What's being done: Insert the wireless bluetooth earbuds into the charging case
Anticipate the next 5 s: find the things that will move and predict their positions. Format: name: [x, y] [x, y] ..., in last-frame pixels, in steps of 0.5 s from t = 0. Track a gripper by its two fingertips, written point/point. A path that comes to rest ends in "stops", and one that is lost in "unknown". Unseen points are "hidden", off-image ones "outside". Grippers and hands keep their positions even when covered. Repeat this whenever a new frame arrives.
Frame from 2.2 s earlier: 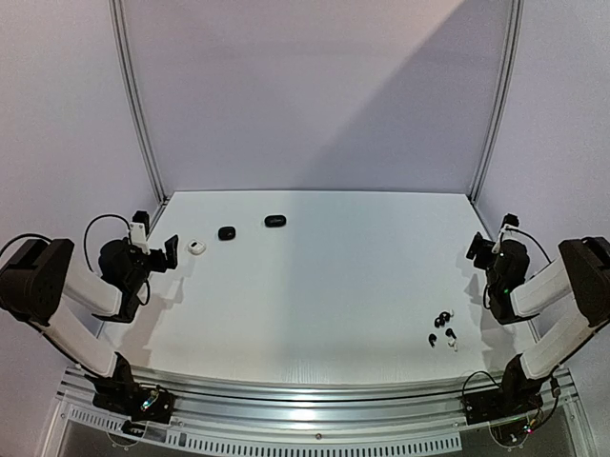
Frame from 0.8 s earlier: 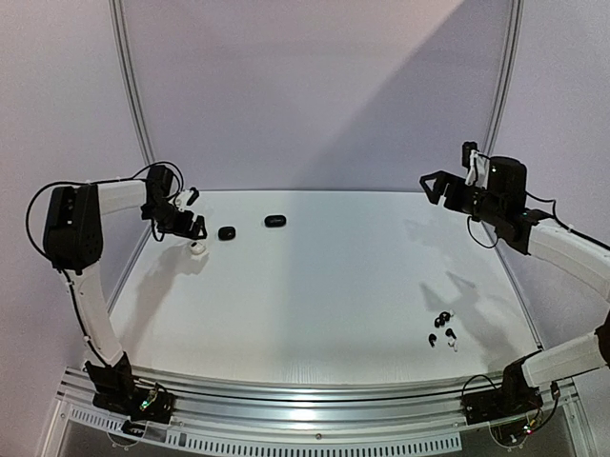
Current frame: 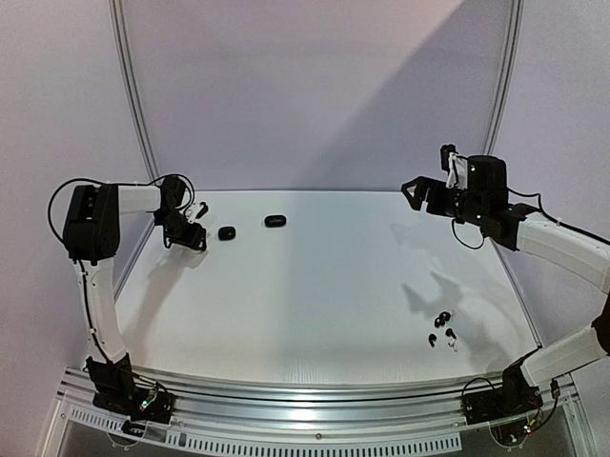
white charging case: [196, 248] [196, 246] [212, 184] [252, 189] [260, 186] [260, 187] [276, 200] [281, 208] [278, 211] [270, 195] [260, 174]
robot's left gripper: [190, 244]/[205, 248] [189, 243]/[203, 248] [211, 178]/[222, 193] [259, 182]/[266, 209] [262, 167]/[270, 194] [262, 171]/[270, 197] [257, 196]/[257, 240] [261, 210]/[255, 235] [270, 209]/[264, 232] [270, 210]/[268, 220] [258, 178]/[257, 185]
robot's right gripper: [403, 188]/[431, 194] [402, 187]/[431, 194] [361, 138]/[389, 147] [273, 166]/[294, 169] [258, 186]/[273, 188] [260, 187]/[265, 187] [277, 213]/[281, 209] [286, 221]/[286, 211] [284, 218]/[285, 208] [279, 223]/[280, 213] [283, 236]/[293, 203]

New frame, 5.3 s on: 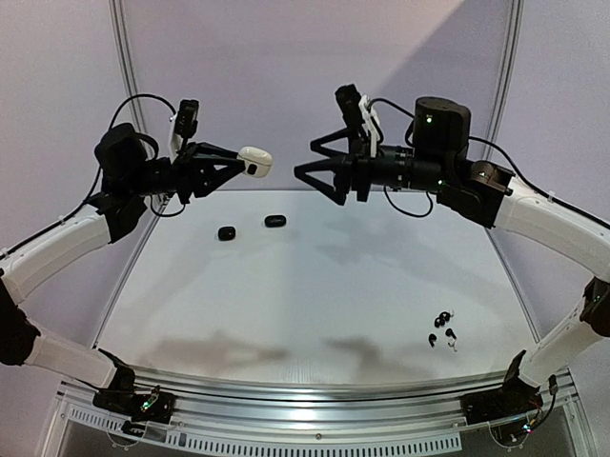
white charging case: [254, 162] [245, 152] [240, 147] [241, 152] [248, 171] [250, 177] [249, 176] [252, 180] [256, 190] [256, 195] [256, 200]
robot's left gripper: [245, 159]/[243, 164] [232, 147]/[229, 154] [231, 145]/[228, 152] [234, 140]/[228, 158] [244, 169]/[240, 184] [248, 180]/[244, 195] [247, 182]/[245, 190] [248, 183]/[246, 192] [252, 198]/[251, 208] [252, 200]/[250, 210] [252, 205]/[251, 214]
robot's right gripper: [296, 173]/[311, 147] [259, 145]/[268, 130] [248, 155]/[251, 147] [248, 153]/[250, 147] [258, 178]/[261, 171] [258, 180]/[260, 173] [257, 180]/[260, 173] [255, 180]/[265, 160] [256, 180]/[267, 161] [255, 186]/[266, 167] [252, 177]/[264, 159]

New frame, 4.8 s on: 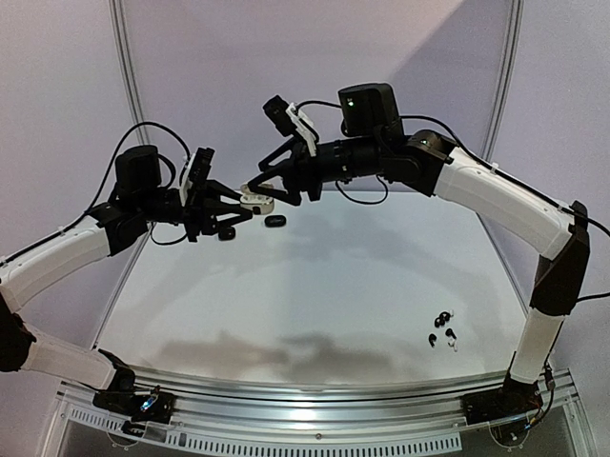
robot's right gripper: [252, 186]/[262, 167] [309, 147]/[329, 144] [438, 262]/[452, 264] [451, 303]/[464, 306] [446, 331]/[460, 332] [446, 338]/[456, 339] [445, 339]/[455, 339] [444, 342]/[454, 341] [443, 345]/[453, 342] [443, 345]/[449, 343] [437, 334]/[443, 333]

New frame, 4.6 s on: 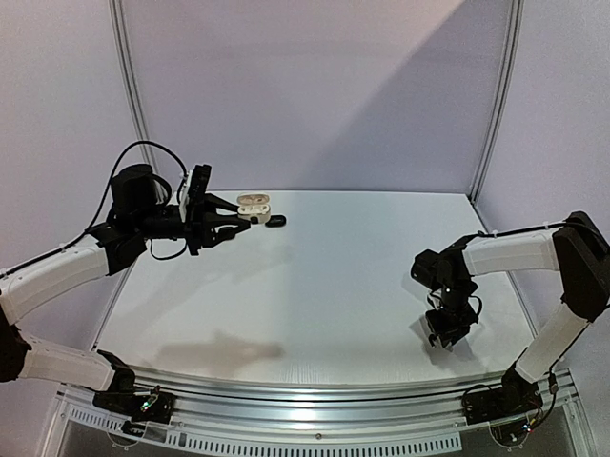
white charging case: [254, 208] [253, 193] [252, 178] [252, 167] [252, 170] stops
robot's left gripper: [249, 215]/[249, 224] [248, 209]/[249, 217] [249, 179]/[253, 187] [247, 175]/[252, 183] [247, 179]/[252, 186] stops
robot's right gripper: [443, 345]/[449, 343] [427, 308]/[433, 307] [341, 149]/[348, 148] [256, 132]/[262, 128] [250, 147]/[255, 142] [254, 159]/[259, 154] [255, 165]/[261, 160] stops

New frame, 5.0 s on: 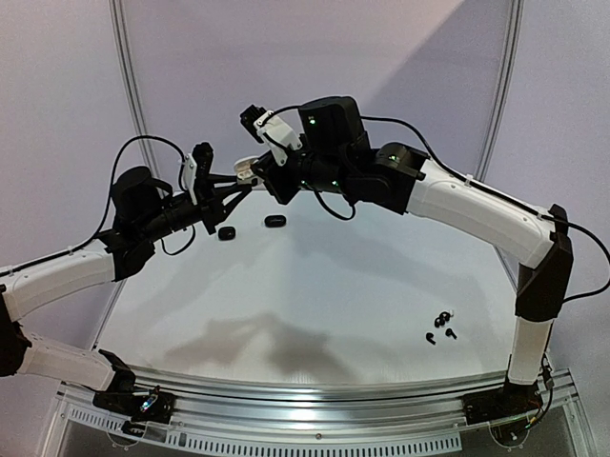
robot's right gripper: [255, 169]/[260, 163] [254, 168]/[260, 163] [253, 167]/[258, 162] [250, 169]/[258, 162] [249, 167]/[258, 159] [245, 169]/[258, 158] [279, 98]/[297, 91] [419, 177]/[440, 183] [443, 271]/[462, 277] [454, 291]/[465, 303] [449, 298]/[456, 309]

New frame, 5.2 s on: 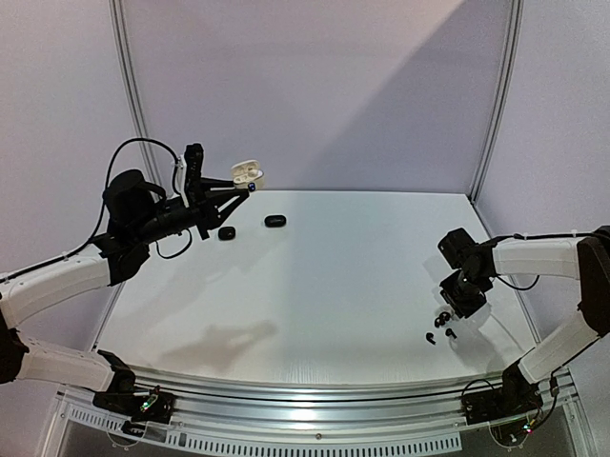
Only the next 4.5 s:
white charging case: [248, 176] [248, 176] [248, 176] [247, 177] [245, 177] [243, 170] [243, 155] [243, 146] stops
white earbud: [258, 173] [258, 173] [258, 173] [257, 174] [256, 174] [253, 167] [253, 153] hidden hidden hidden
white earbud: [452, 312] [450, 311] [443, 307] [414, 291] [386, 281] [363, 215] [295, 112] [241, 135] [237, 140] [232, 145]
robot's left gripper: [242, 185]/[246, 191] [242, 185]/[246, 191] [242, 185]/[246, 191] [241, 187]/[245, 193] [241, 187]/[245, 193] [236, 179]/[241, 184] [240, 162]/[246, 167] [240, 155]/[246, 160] stops
robot's right gripper: [450, 301]/[457, 311] [448, 305]/[454, 313] [443, 302]/[448, 307] [411, 284]/[416, 286] [385, 287]/[390, 288] [360, 196]/[366, 197] [288, 82]/[295, 82] [234, 125]/[240, 123] [226, 133]/[232, 130] [228, 134]/[234, 131]

